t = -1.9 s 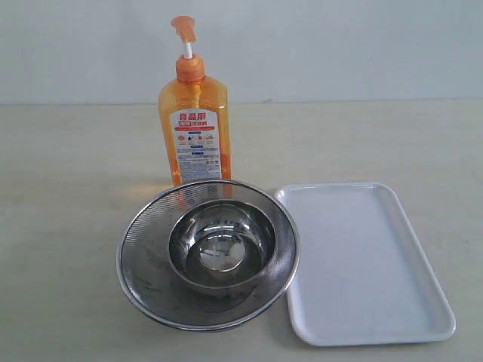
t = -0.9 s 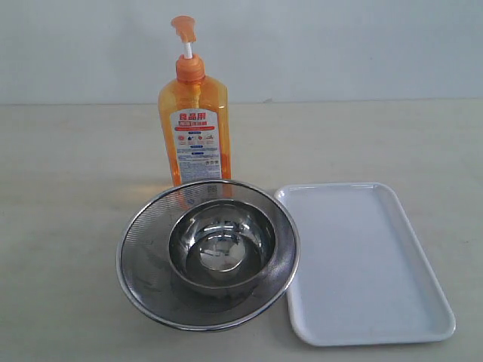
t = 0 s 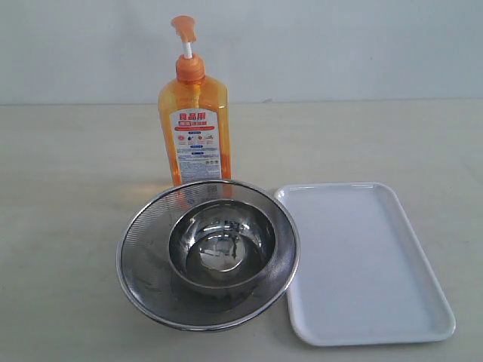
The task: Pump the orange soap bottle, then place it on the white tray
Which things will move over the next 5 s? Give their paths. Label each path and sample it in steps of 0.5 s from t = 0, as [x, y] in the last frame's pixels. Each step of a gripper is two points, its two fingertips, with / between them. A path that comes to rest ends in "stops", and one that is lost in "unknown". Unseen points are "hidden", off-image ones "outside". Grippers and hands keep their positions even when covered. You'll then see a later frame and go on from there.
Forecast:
orange soap pump bottle: [195, 127] [195, 127] [195, 127] [195, 127] [195, 127] [195, 127] [217, 129] [221, 124] [226, 119] [233, 124] [236, 127]
robot's left gripper: outside [84, 91]/[86, 92] [71, 105]/[72, 107] [106, 132]/[107, 133] [134, 111]/[140, 117] [149, 115]/[160, 141] [197, 98]/[207, 132] [196, 90]/[214, 124] [214, 97]/[221, 122] [226, 99]/[233, 123] [220, 104]/[225, 128]

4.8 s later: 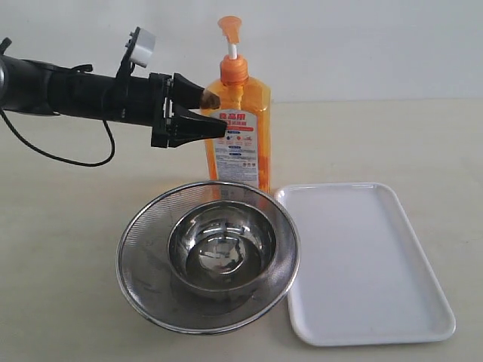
orange soap pump bottle: [237, 127] [235, 127] [235, 124] [215, 125] [170, 129] [165, 130] [165, 130] [165, 132] [168, 130] [173, 129] [177, 128]
robot's left gripper: [222, 104]/[227, 128] [220, 104]/[225, 129] [220, 103]/[225, 127] [199, 101]/[202, 127] [151, 102]/[154, 127] [146, 105]/[150, 126] [146, 105]/[150, 126] [146, 97]/[153, 125] [173, 94]/[180, 124] [188, 102]/[199, 125] [190, 101]/[199, 118]

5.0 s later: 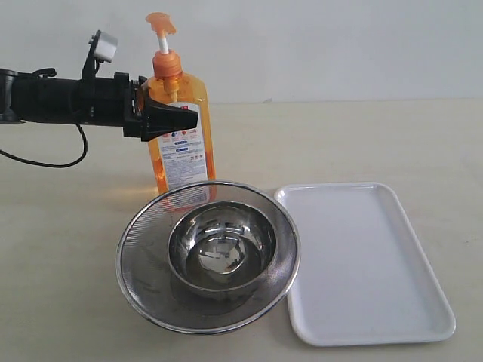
orange soap pump bottle: [177, 128] [116, 127] [55, 126] [7, 134] [16, 172] [43, 166] [95, 151] [90, 123] [69, 94] [107, 79] [126, 128]
robot's left gripper: [190, 101]/[199, 118] [131, 30]/[149, 55] outside outside outside/[25, 144] [26, 122]/[74, 148] [99, 104]/[135, 128] [107, 100]/[143, 123] [70, 44]/[108, 80] [107, 21]/[146, 48] [134, 99]/[165, 121]

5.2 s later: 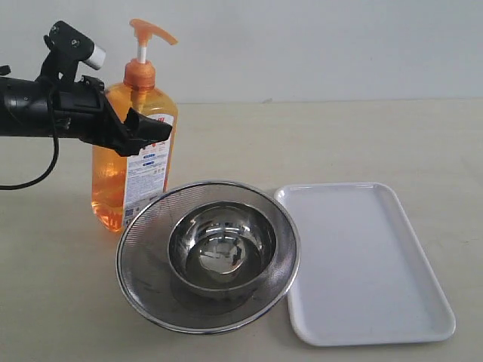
orange soap pump bottle: [134, 147] [132, 145] [158, 131] [158, 124] [149, 132] [149, 134] [151, 136] [160, 138] [161, 139] [163, 140] [165, 141]
robot's left gripper: [136, 106]/[166, 127] [135, 108]/[164, 126] [153, 101]/[175, 115] [161, 99]/[180, 111] [138, 102]/[158, 129] [138, 105]/[160, 137] [150, 111]/[172, 146] [155, 111]/[177, 148] [157, 112]/[178, 149] [162, 114]/[182, 151] [163, 115]/[183, 151]
robot's right gripper: outside outside outside outside outside [456, 31]/[456, 31] outside outside [168, 21]/[168, 21] [169, 35]/[169, 35] [176, 42]/[176, 42]

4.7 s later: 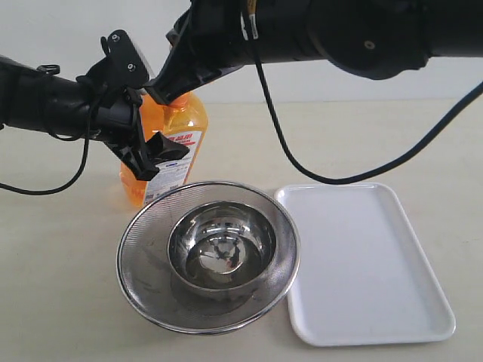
robot's right gripper: [175, 41]/[175, 41] [184, 46]/[184, 46] [186, 52]/[186, 52] [172, 59]/[172, 59] [178, 20]/[178, 20] [189, 37]/[189, 37] [187, 46]/[187, 46] [186, 56]/[186, 56] [185, 56]/[185, 56] stops

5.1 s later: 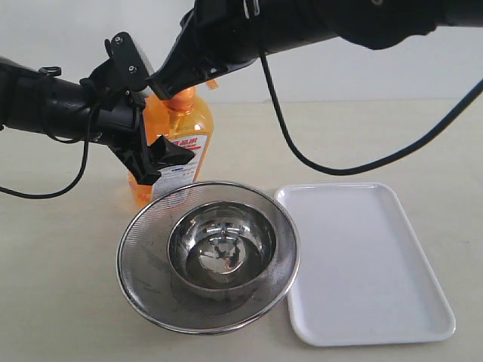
robot's right gripper: [184, 48]/[184, 48] [189, 1]/[189, 1] [187, 36]/[187, 36] [189, 43]/[189, 43] [187, 48]/[187, 48] [176, 52]/[176, 52] [174, 52]/[174, 52] [176, 57]/[176, 57] [180, 58]/[180, 58] [181, 58]/[181, 58] [197, 30]/[197, 30]

